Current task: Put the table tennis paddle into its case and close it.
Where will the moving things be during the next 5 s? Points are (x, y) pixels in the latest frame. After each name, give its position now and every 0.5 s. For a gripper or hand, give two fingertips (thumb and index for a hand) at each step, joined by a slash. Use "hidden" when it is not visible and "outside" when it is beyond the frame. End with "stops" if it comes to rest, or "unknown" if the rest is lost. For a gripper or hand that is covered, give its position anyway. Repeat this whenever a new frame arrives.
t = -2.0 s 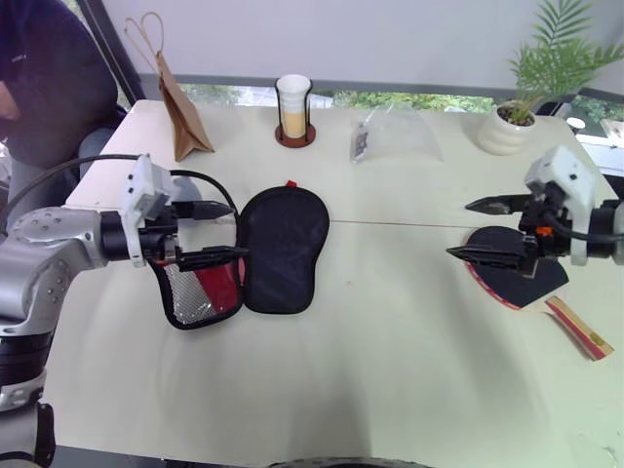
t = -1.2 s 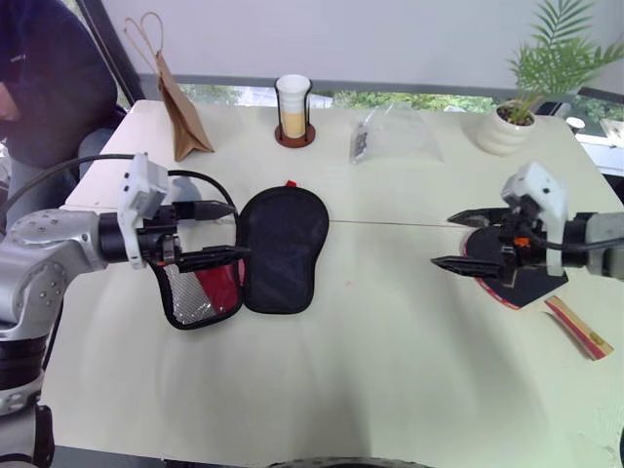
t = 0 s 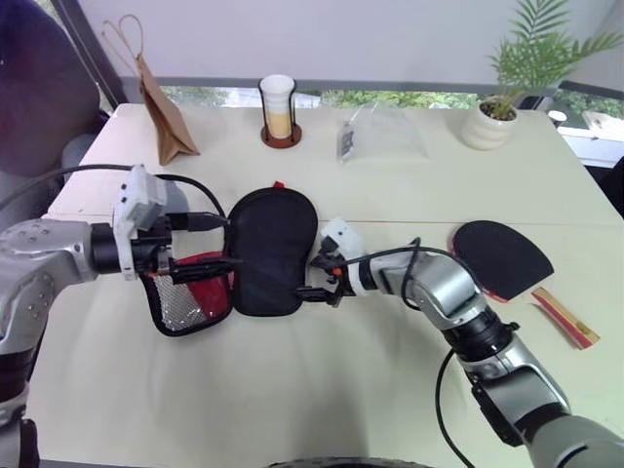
black and red paddle case: (227, 254) (228, 256) (307, 288) (350, 287) stops
table tennis paddle: (514, 273) (517, 276) (525, 279) (527, 281) (527, 281) (527, 281) (525, 279) (494, 264) (400, 236) (387, 250) (383, 249)
blue plush zipper charm: (170, 199) (173, 202) (241, 236) (271, 244) stops
left gripper: (229, 221)/(244, 261) (223, 222)/(240, 264) (230, 216)/(245, 258) (235, 218)/(249, 259) (246, 217)/(259, 259) (259, 218)/(270, 260) (264, 219)/(273, 261) (267, 218)/(276, 260) (272, 217)/(280, 258) (263, 223)/(272, 264) (227, 232)/(235, 274)
right gripper: (308, 263)/(292, 292) (295, 275)/(293, 280) (398, 291)/(397, 297) (435, 275)/(435, 282) (464, 266)/(456, 294) (565, 285)/(536, 313) (566, 306)/(539, 326) (532, 292)/(513, 302) (435, 261)/(419, 273) (423, 261)/(410, 279) (433, 238)/(410, 260)
human hand: outside outside outside (65, 168)/(82, 175) (84, 160)/(89, 166) outside outside outside outside outside outside

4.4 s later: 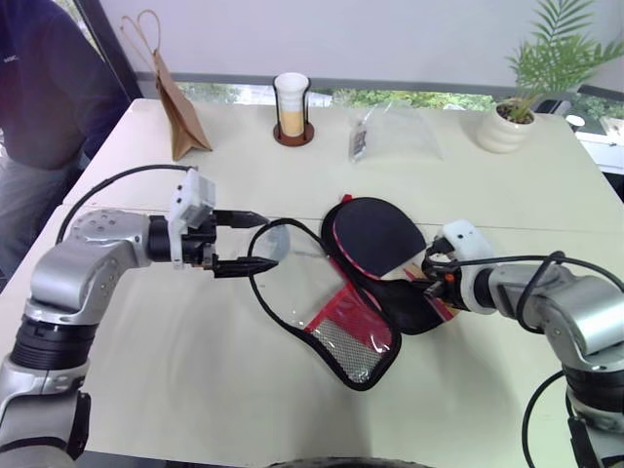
black and red paddle case: (351, 288) (351, 288) (351, 288) (351, 288) (377, 267) (388, 262) (391, 267) (395, 273) (389, 310) (381, 340) (379, 338)
table tennis paddle: (388, 250) (384, 249) (380, 249) (378, 249) (378, 248) (379, 250) (385, 255) (390, 261) (388, 296) (382, 323) (381, 320)
blue plush zipper charm: (271, 244) (271, 244) (271, 244) (271, 244) (268, 241) (272, 238) (278, 236) (284, 235) (291, 242) (293, 247) (290, 247)
left gripper: (270, 221)/(279, 262) (234, 230)/(242, 272) (198, 239)/(206, 282) (274, 263)/(270, 310) (330, 224)/(333, 264) (341, 199)/(346, 239) (322, 199)/(330, 240) (303, 199)/(314, 242) (301, 204)/(313, 248) (309, 210)/(318, 253) (290, 216)/(296, 259)
right gripper: (421, 266)/(409, 283) (431, 243)/(410, 264) (442, 219)/(411, 245) (470, 190)/(435, 218) (496, 212)/(460, 234) (479, 236)/(451, 253) (454, 257)/(438, 270) (428, 278)/(425, 287) (411, 331)/(412, 339) (399, 364)/(396, 373) (426, 294)/(407, 316)

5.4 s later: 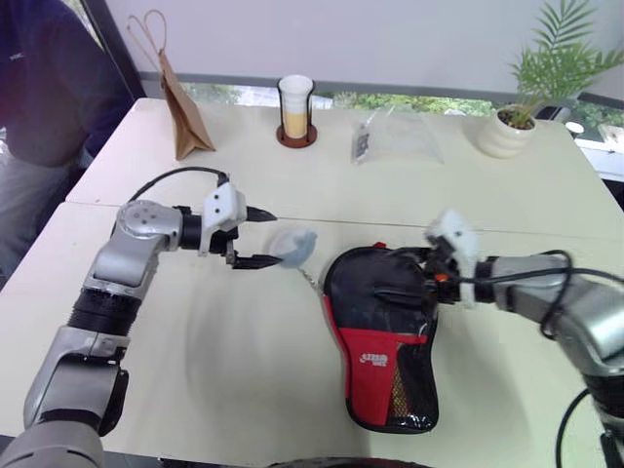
blue plush zipper charm: (293, 247) (294, 248) (332, 226) (370, 204) (430, 212) (450, 235) (448, 237) (450, 234) (450, 235) (453, 238) (467, 260)
left gripper: (277, 218)/(284, 260) (298, 230)/(304, 270) (335, 217)/(337, 240) (372, 204)/(371, 210) (432, 214)/(430, 221) (439, 224)/(448, 249) (402, 228)/(404, 263) (363, 279)/(366, 314) (379, 279)/(377, 320) (389, 280)/(385, 324) (391, 283)/(387, 326)
right gripper: (385, 254)/(371, 292) (364, 275)/(353, 316) (366, 276)/(352, 315) (368, 277)/(351, 315) (365, 278)/(347, 315) (366, 278)/(347, 315) (386, 267)/(367, 304) (448, 220)/(421, 259) (450, 222)/(430, 256) (455, 230)/(443, 253) (469, 259)/(464, 268)

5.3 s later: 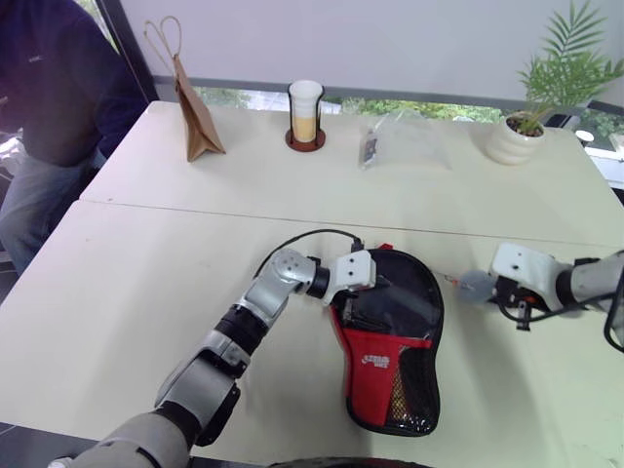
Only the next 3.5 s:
blue plush zipper charm: (481, 288) (483, 332) (476, 369) (468, 401) hidden hidden (477, 383) (478, 362)
left gripper: (392, 284)/(389, 328) (392, 283)/(389, 328) (391, 283)/(388, 328) (391, 283)/(388, 328) (389, 285)/(387, 329) (389, 286)/(387, 330) (388, 281)/(386, 325) (367, 266)/(365, 305)
right gripper: (482, 283)/(479, 293) (484, 326)/(481, 337) (477, 363)/(474, 374) (469, 395)/(467, 407) (474, 436)/(475, 441) (478, 451)/(480, 453) (477, 373)/(480, 392) (485, 322)/(505, 374)

